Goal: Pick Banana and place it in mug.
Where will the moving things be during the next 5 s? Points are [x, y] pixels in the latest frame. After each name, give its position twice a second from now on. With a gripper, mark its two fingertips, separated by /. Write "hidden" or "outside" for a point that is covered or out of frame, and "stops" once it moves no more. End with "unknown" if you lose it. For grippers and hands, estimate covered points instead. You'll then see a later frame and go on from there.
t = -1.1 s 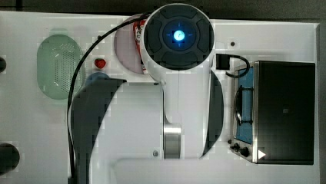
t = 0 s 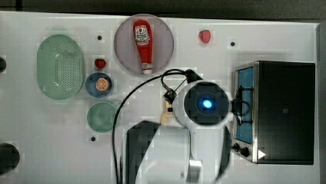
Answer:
gripper: [193, 121]/[172, 102] [184, 120]/[163, 112] [183, 111]/[162, 108] [179, 118]/[162, 117] [174, 114]/[166, 113] [181, 114]/[172, 113] [186, 122]/[174, 121] [150, 127]/[139, 126] [100, 131]/[90, 129] [98, 120]/[88, 117] [112, 124]/[93, 116]

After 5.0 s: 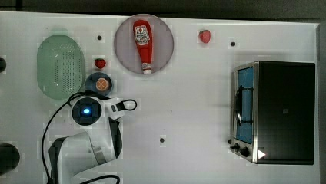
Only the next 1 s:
gripper: [110, 123]/[93, 116] [107, 116]/[85, 106] [124, 125]/[97, 108]

